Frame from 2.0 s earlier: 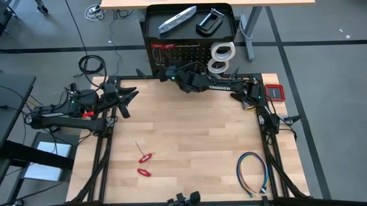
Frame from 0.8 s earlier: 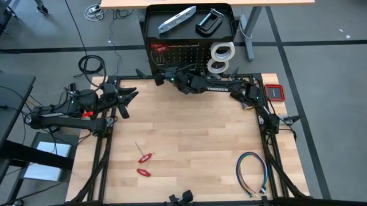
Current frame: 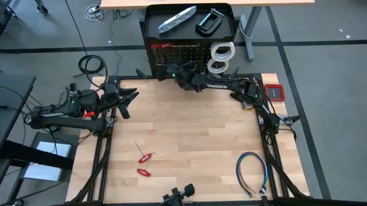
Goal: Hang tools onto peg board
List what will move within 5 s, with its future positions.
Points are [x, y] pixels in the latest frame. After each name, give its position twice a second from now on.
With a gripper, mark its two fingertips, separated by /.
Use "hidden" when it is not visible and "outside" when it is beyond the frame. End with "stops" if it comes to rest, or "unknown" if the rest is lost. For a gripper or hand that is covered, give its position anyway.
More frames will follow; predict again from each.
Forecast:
red T-handle hex key: [143, 154] [143, 154] [143, 154] [143, 154] [143, 154] [143, 154] [143, 153] [141, 151] [139, 150] stops
red T-handle hex key: [146, 169] [146, 169] [146, 169] [146, 169] [146, 169] [146, 169] [146, 168] [143, 165] [143, 162] [142, 161] [142, 159]
robot's left gripper: [137, 89]/[139, 92] [138, 90]/[139, 93] [139, 98]/[141, 102] [140, 100]/[142, 104] [145, 107]/[145, 111] [142, 124]/[140, 128] [142, 124]/[141, 128] [145, 123]/[145, 126] [143, 124]/[142, 128] [145, 123]/[145, 127] [141, 128]/[141, 131]
robot's right gripper: [168, 63]/[168, 63] [166, 64]/[169, 63] [161, 73]/[166, 69] [155, 141]/[155, 135] [159, 152]/[159, 146] [146, 160]/[145, 154] [147, 159]/[145, 151] [146, 154]/[145, 147] [146, 152]/[144, 145] [145, 153]/[143, 146] [143, 153]/[141, 147]

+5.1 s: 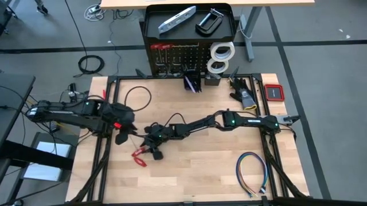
red T-handle hex key: [136, 149] [137, 146] [136, 145] [143, 145] [149, 147] [149, 147] [151, 146] [155, 141] [159, 130] [166, 124] [171, 119]
robot's left gripper: [138, 130]/[137, 133] [128, 140]/[128, 143] [127, 142]/[127, 145] [132, 140]/[132, 143] [149, 142]/[148, 146] [149, 140]/[148, 144] [150, 142]/[149, 145] [153, 142]/[153, 143] [158, 131]/[158, 131] [162, 117]/[162, 117] [172, 119]/[172, 119]
robot's right gripper: [143, 153]/[141, 147] [141, 150]/[140, 146] [141, 149]/[140, 146] [150, 149]/[149, 147] [170, 154]/[169, 152] [175, 162]/[174, 159] [175, 163]/[174, 160] [177, 160]/[175, 157] [183, 150]/[182, 147] [181, 145]/[181, 141] [179, 131]/[182, 126]

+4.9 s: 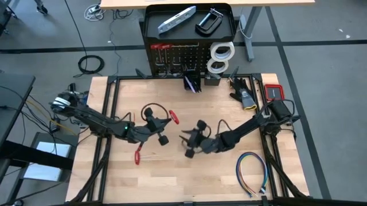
red T-handle hex key: [171, 119] [172, 118] [173, 117] [175, 118] [178, 127] [178, 135] [178, 137] [178, 136] [175, 131] [172, 122] [171, 116]
robot's left gripper: [171, 119]/[171, 119] [171, 118]/[171, 118] [173, 118]/[173, 118] [174, 120]/[174, 120] [170, 125]/[171, 131] [174, 133]/[174, 140] [175, 134]/[175, 141] [175, 133]/[175, 135] [173, 131]/[173, 133] [167, 117]/[167, 119] [166, 113]/[166, 115]
robot's right gripper: [180, 136]/[182, 132] [177, 123]/[181, 116] [173, 117]/[176, 112] [173, 117]/[174, 115] [179, 125]/[180, 123] [177, 137]/[177, 134] [176, 138]/[176, 135] [176, 139]/[176, 135] [176, 139]/[176, 133] [172, 131]/[174, 123] [173, 123]/[175, 119]

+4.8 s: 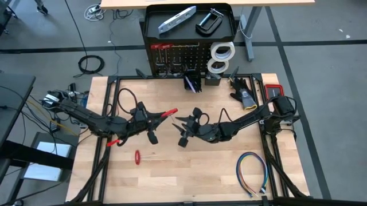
red T-handle hex key: [170, 116] [171, 117] [166, 115] [165, 76] [167, 58] [174, 51] stops
robot's left gripper: [166, 114]/[166, 115] [166, 114]/[167, 116] [162, 111]/[164, 115] [146, 104]/[149, 109] [147, 106]/[150, 112] stops
robot's right gripper: [173, 124]/[176, 118] [173, 123]/[173, 122] [171, 121]/[171, 121] [166, 89]/[167, 89] [167, 70]/[168, 70] [171, 63]/[172, 63] [172, 63]/[172, 63] [171, 63]/[172, 63] [168, 66]/[172, 65] [172, 69]/[177, 67] [170, 73]/[176, 70]

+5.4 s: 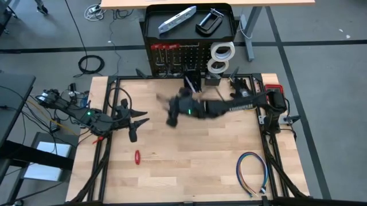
red T-handle hex key: [141, 157] [141, 157] [141, 157] [141, 157] [141, 156] [145, 153] [154, 148] [163, 142] [162, 146] [160, 149] [158, 151]
robot's left gripper: [147, 113]/[149, 118] [152, 115]/[154, 121] [145, 159]/[143, 164] [148, 159]/[146, 165] [150, 152]/[150, 158] [152, 148]/[151, 154] [151, 147]/[150, 153] [153, 148]/[152, 154] [160, 143]/[160, 152] [163, 143]/[163, 151] [162, 148]/[163, 150]
robot's right gripper: [163, 106]/[166, 99] [164, 155]/[165, 148] [151, 172]/[151, 165] [144, 161]/[144, 155] [148, 157]/[148, 154] [150, 155]/[150, 155] [157, 152]/[157, 151] [171, 143]/[171, 143] [169, 145]/[169, 145] [166, 146]/[166, 146] [164, 150]/[165, 148]

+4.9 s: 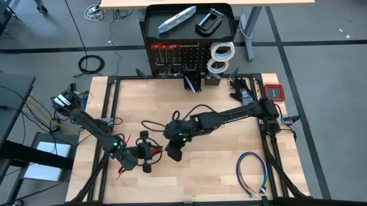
red T-handle hex key: [158, 151] [157, 153] [158, 155] [159, 155] [159, 156] [159, 157] [160, 157] [165, 120] [172, 76] [167, 67] [165, 64]
robot's left gripper: [163, 147]/[163, 149] [161, 154]/[162, 156] [161, 156]/[162, 158] [161, 157]/[162, 159] [161, 158]/[162, 160] [161, 158]/[162, 160] [161, 154]/[161, 159] [143, 137]/[141, 143] [144, 141]/[143, 147] [144, 144]/[142, 150] [142, 148]/[141, 153]
robot's right gripper: [166, 151]/[166, 150] [169, 157]/[168, 153] [172, 157]/[171, 153] [173, 152]/[171, 148] [176, 148]/[175, 146] [175, 149]/[175, 149] [175, 150]/[175, 149] [182, 120]/[182, 120] [182, 83]/[182, 83] [169, 71]/[169, 71] [169, 77]/[169, 77]

